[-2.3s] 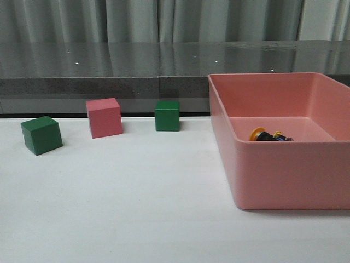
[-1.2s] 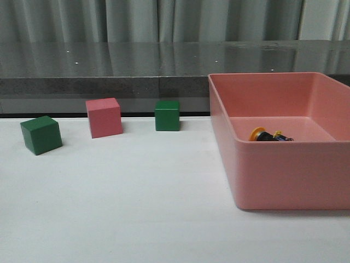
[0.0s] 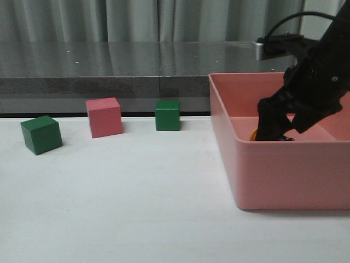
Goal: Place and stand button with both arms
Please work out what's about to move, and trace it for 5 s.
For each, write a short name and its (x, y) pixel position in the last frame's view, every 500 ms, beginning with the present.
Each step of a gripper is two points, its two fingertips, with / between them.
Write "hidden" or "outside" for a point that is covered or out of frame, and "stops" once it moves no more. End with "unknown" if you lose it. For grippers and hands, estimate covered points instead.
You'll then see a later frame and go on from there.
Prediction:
yellow-capped push button: (271, 140) (267, 126) (192, 63) (136, 120) (126, 152) (128, 160) (129, 165) stops
robot's right gripper: (268, 145)/(297, 134) (273, 147)/(286, 142) (206, 48)/(214, 40) (136, 132)/(139, 120) (134, 162)/(138, 149) (130, 156)/(137, 137) outside outside outside outside outside

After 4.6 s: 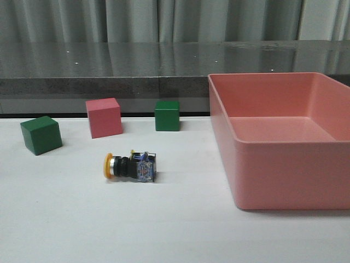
yellow-capped push button: (130, 167) (130, 167) (130, 167) (130, 167) (130, 167) (130, 167) (131, 165) (133, 164) (130, 167) (97, 111) (93, 119)
robot's left gripper: outside outside (19, 31)/(56, 48) (78, 71)/(98, 91) (110, 98)/(110, 113) (119, 123)/(119, 138) (120, 154)/(116, 174) (129, 167)/(127, 183) (123, 168)/(119, 178) (91, 104)/(82, 116) (90, 101)/(80, 115)

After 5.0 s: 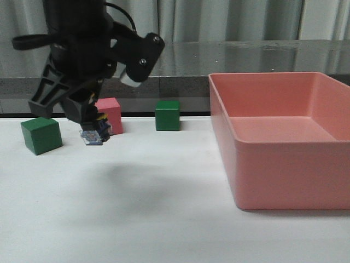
yellow-capped push button: (93, 119) (90, 135) (88, 149) (88, 155) stops
robot's left gripper: (90, 101)/(80, 115) (87, 129)/(76, 143) (87, 130)/(76, 143) (88, 138)/(77, 152) (92, 132)/(71, 158) (59, 84)/(39, 108) outside outside outside outside outside

